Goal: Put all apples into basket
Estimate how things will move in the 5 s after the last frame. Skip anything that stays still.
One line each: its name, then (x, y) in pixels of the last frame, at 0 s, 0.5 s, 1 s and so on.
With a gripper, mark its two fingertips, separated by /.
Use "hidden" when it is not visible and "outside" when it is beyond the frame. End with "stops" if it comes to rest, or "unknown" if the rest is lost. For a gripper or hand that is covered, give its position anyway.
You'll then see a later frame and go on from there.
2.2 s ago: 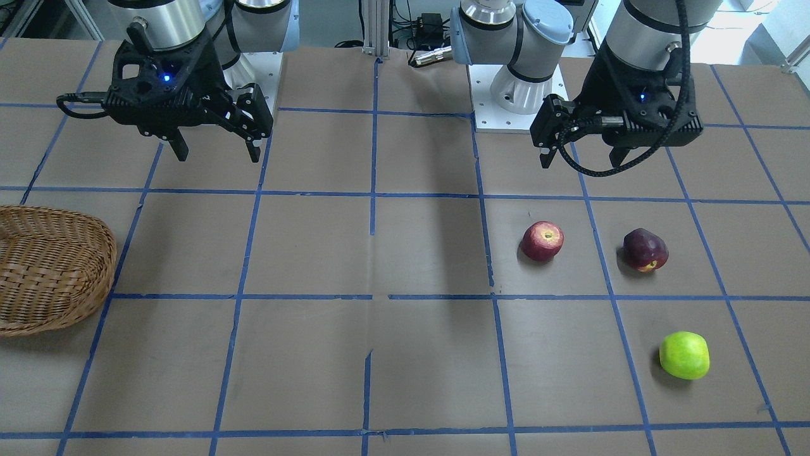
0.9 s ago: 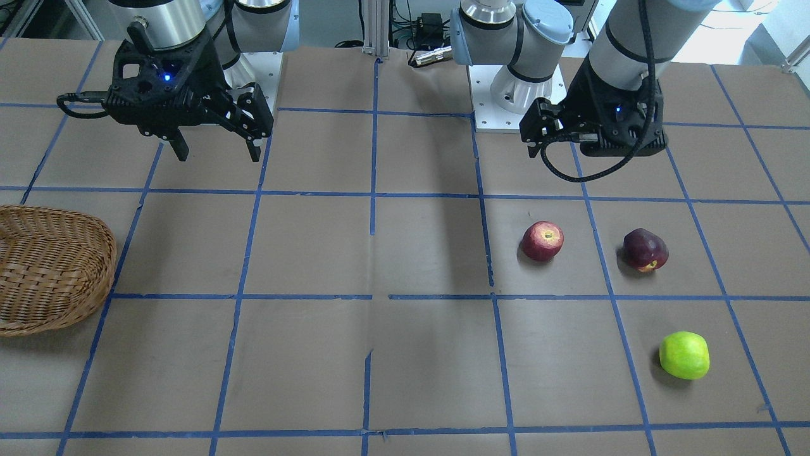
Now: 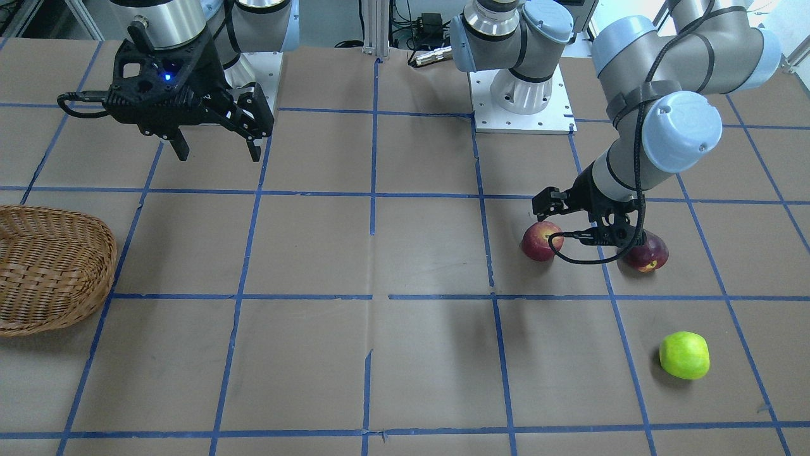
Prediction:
red apple: (542, 241) (542, 241) (542, 241) (542, 241) (512, 250) (452, 263) (392, 276) (366, 291) (368, 299) stops
robot's left gripper: (586, 217)/(540, 216) (581, 226)/(538, 226) (568, 233)/(527, 233) (559, 233)/(519, 234) (555, 240)/(522, 243) (481, 254)/(446, 262) (396, 266)/(360, 275) (382, 276)/(340, 285) (484, 284)/(437, 294) (633, 264)/(585, 272) (676, 249)/(635, 251)
robot's right gripper: (256, 159)/(190, 157) (256, 159)/(190, 157) (256, 159)/(190, 157) (256, 158)/(190, 157) (256, 158)/(190, 157) (256, 158)/(190, 157) (254, 159)/(188, 157) (254, 159)/(188, 157) (255, 162)/(189, 161) (273, 194)/(210, 193) (356, 272)/(302, 267)

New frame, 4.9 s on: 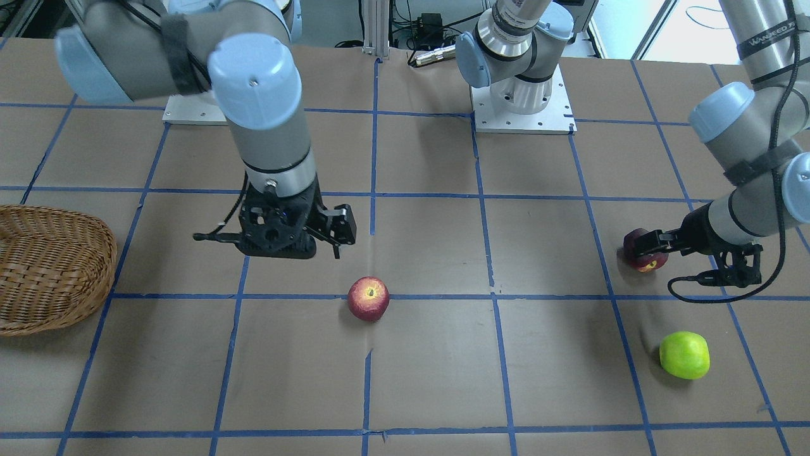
red apple: (368, 299) (368, 299) (368, 299) (366, 299) (296, 302) (225, 305) (75, 288) (37, 281) (31, 278) (25, 275) (38, 266)
dark purple apple: (644, 250) (644, 250) (644, 250) (643, 250) (618, 256) (593, 261) (487, 286) (439, 296) (409, 301) (378, 307) (374, 308)
robot's left gripper: (676, 252)/(633, 254) (669, 248)/(629, 249) (658, 251)/(620, 252) (660, 251)/(623, 252) (654, 249)/(622, 248) (617, 263)/(583, 263) (506, 285)/(467, 291) (420, 299)/(380, 305) (392, 302)/(352, 308) (457, 309)/(409, 316) (615, 307)/(566, 306)
robot's right gripper: (333, 251)/(277, 248) (382, 299)/(333, 292) (385, 307)/(339, 301) (388, 305)/(344, 301) (384, 304)/(345, 301) (266, 309)/(222, 306) (89, 291)/(41, 293) outside outside outside (77, 266)/(18, 271)

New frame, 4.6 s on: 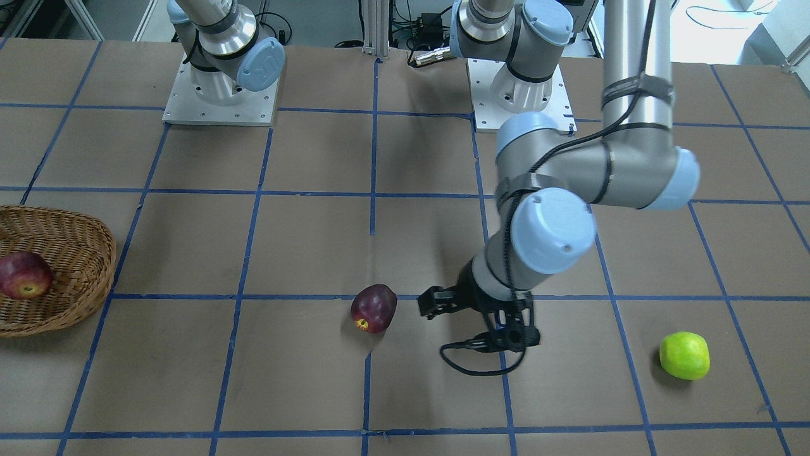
red apple: (24, 275) (41, 264) (57, 254) (65, 250) stops
dark purple apple: (373, 308) (374, 308) (375, 309) (376, 309) (376, 309) (375, 311) (355, 309) (333, 307) (169, 295) (18, 281) hidden
green apple: (685, 355) (685, 355) (685, 355) (685, 355) (685, 355) (685, 357) (631, 352) (569, 346) (458, 336) (370, 308) (368, 310)
robot's left gripper: (479, 307)/(431, 314) (640, 310)/(592, 307) (722, 348)/(669, 339) (717, 355)/(666, 346) (705, 356)/(656, 347) (696, 355)/(658, 349) (690, 355)/(650, 348) (588, 341)/(550, 338) (464, 335)/(425, 337) (393, 303)/(355, 305) (394, 303)/(349, 307)
robot's right gripper: outside (100, 269)/(42, 273) (258, 293)/(206, 284) (368, 329)/(319, 314) (393, 329)/(346, 316) (393, 322)/(348, 310) (391, 316)/(351, 307) (356, 310)/(314, 302) (193, 292)/(145, 294) (40, 280)/outside (14, 263)/outside

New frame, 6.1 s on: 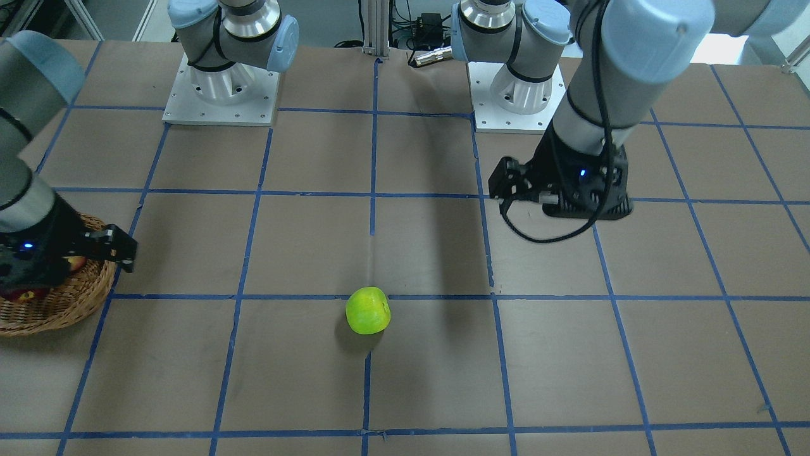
green apple: (368, 310) (368, 310) (368, 310) (368, 310) (361, 310) (346, 308) (331, 307) (199, 292) hidden hidden hidden
robot's left gripper: (562, 213)/(503, 211) (592, 147)/(527, 145) (601, 171)/(536, 170) (601, 173)/(536, 172) (602, 169)/(537, 168) (603, 169)/(537, 169) (604, 170)/(538, 170) (622, 161)/(555, 162) (617, 157)/(553, 159) (609, 158)/(545, 159) (607, 157)/(544, 158)
robot's right gripper: (131, 267)/(73, 270) (285, 288)/(231, 281) (373, 299)/(322, 293) (390, 301)/(341, 298) (390, 311)/(343, 308) (384, 312)/(345, 309) (365, 306)/(326, 302) (228, 293)/(184, 292) (57, 271)/(7, 272) outside outside

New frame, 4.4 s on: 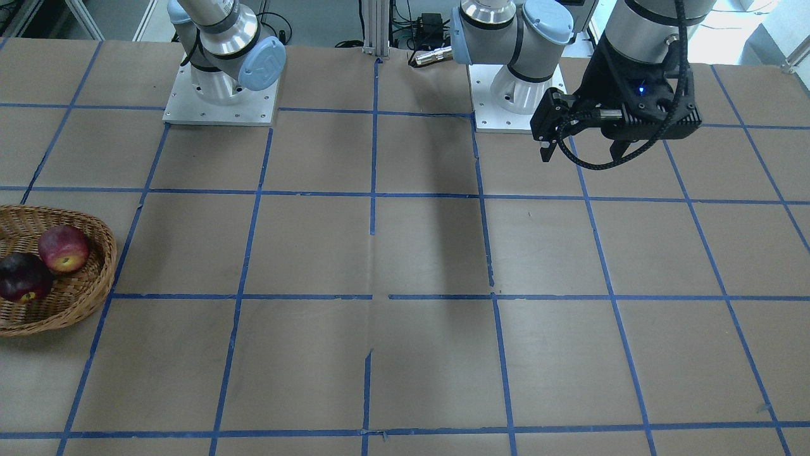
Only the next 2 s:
robot's right gripper: outside outside outside (85, 162)/(18, 157) (208, 154)/(144, 143)

